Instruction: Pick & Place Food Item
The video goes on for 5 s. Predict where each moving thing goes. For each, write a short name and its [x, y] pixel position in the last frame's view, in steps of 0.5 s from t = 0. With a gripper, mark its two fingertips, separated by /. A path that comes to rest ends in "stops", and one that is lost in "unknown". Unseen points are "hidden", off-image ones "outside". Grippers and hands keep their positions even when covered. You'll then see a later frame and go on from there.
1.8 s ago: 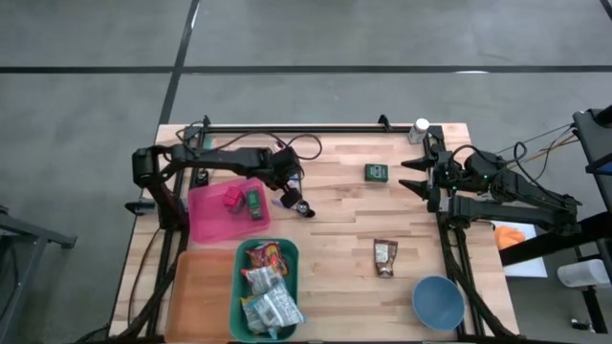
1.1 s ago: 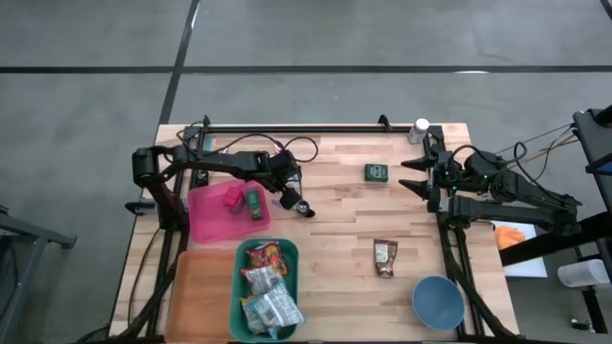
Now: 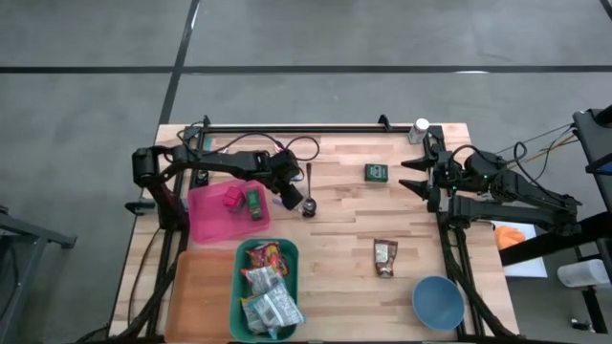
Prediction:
robot's left gripper: [293, 192]/[296, 195] [295, 190]/[303, 201] [300, 179]/[310, 194] [302, 187]/[311, 200] [302, 186]/[310, 200] [305, 188]/[309, 195] [304, 188]/[309, 195] [297, 182]/[302, 189] [269, 170]/[276, 175] [227, 178]/[237, 181] [211, 188]/[221, 189]

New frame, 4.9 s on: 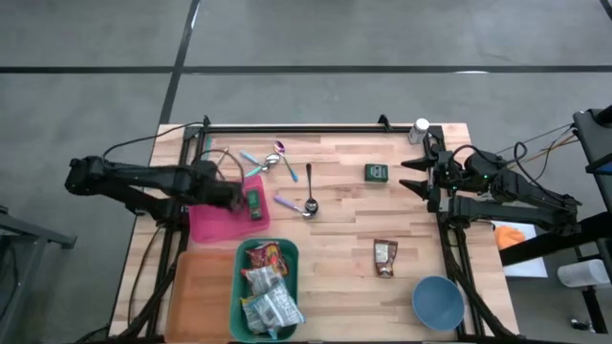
robot's left gripper: [213, 187]/[224, 188] [207, 195]/[218, 194] [212, 191]/[222, 192] [216, 196]/[225, 201] [222, 204]/[230, 209] [222, 204]/[234, 210] [224, 197]/[238, 208] [227, 174]/[241, 184] [244, 145]/[257, 156] [263, 141]/[275, 155] [263, 141]/[274, 154]

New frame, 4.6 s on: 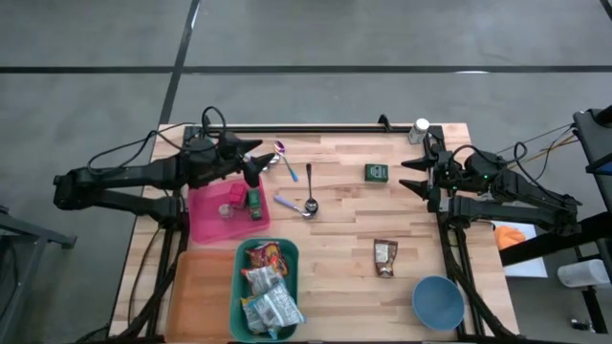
robot's right gripper: [398, 181]/[400, 165] [398, 181]/[400, 165] [398, 181]/[400, 165] [398, 181]/[400, 165] [398, 181]/[400, 164] [393, 176]/[396, 158] [380, 168]/[387, 153] [380, 164]/[386, 149] [380, 175]/[380, 157] [378, 174]/[377, 155] [376, 179]/[377, 160]

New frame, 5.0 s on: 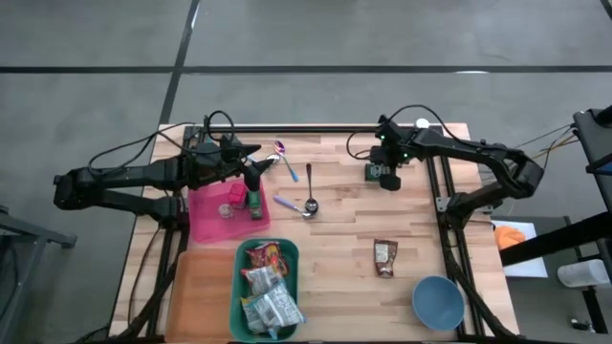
dark green box: [376, 173] [376, 173] [375, 175] [375, 175] [375, 176] [375, 176] [373, 172] [366, 159] [358, 162] [344, 166] [326, 165]
robot's right gripper: [376, 179]/[377, 160] [375, 184]/[376, 165] [373, 186]/[374, 168] [374, 188]/[375, 170] [374, 188]/[375, 172] [376, 188]/[377, 175] [375, 187]/[377, 174] [364, 168]/[367, 154] [356, 170]/[359, 154] [352, 177]/[355, 160] [331, 174]/[335, 157]

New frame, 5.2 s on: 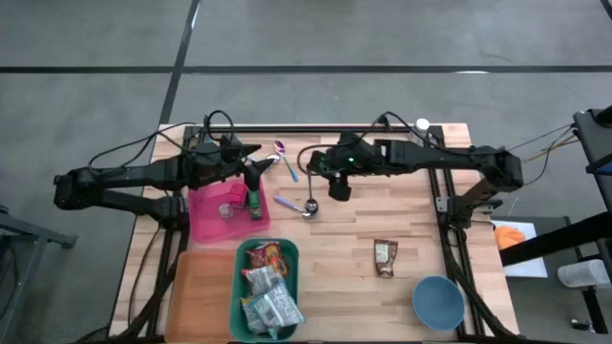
dark green box: [319, 164] [318, 166] [313, 170] [308, 172] [303, 173] stops
robot's left gripper: [262, 146]/[274, 159] [270, 167]/[277, 164] [276, 174]/[286, 170] [287, 168]/[297, 166] [292, 167]/[302, 165] [290, 170]/[300, 168] [289, 170]/[300, 168] [293, 171]/[299, 170] stops
robot's right gripper: [323, 175]/[327, 158] [323, 176]/[327, 159] [317, 180]/[319, 162] [312, 182]/[314, 164] [309, 182]/[311, 164] [300, 181]/[302, 162] [300, 182]/[302, 164] [300, 184]/[301, 166] [300, 184]/[301, 166] [298, 183]/[300, 164] [297, 183]/[301, 157]

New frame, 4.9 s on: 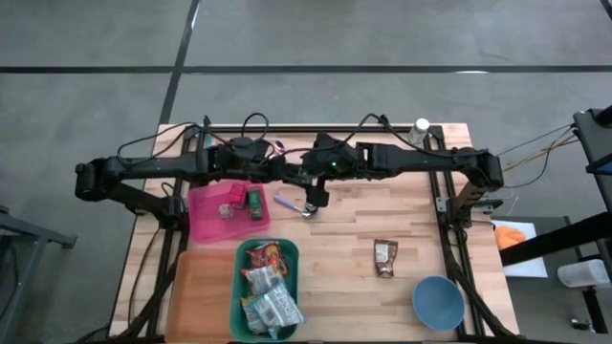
dark green box: [299, 176] [299, 176] [299, 176] [300, 176] [281, 181] [235, 198] [204, 196] [211, 197] [215, 203] stops
robot's left gripper: [293, 173]/[297, 172] [292, 173]/[296, 172] [293, 173]/[296, 172] [292, 173]/[296, 172] [273, 177]/[277, 176] [225, 192]/[231, 189] [199, 191]/[206, 189] [207, 189]/[215, 188] [210, 197]/[218, 196] [211, 200]/[220, 199] [209, 204]/[223, 203]
robot's right gripper: [297, 183]/[301, 158] [304, 183]/[308, 158] [311, 184]/[314, 158] [331, 176]/[335, 150] [366, 169]/[375, 147] [373, 167]/[382, 147] [370, 167]/[380, 147] [371, 162]/[383, 143] stops

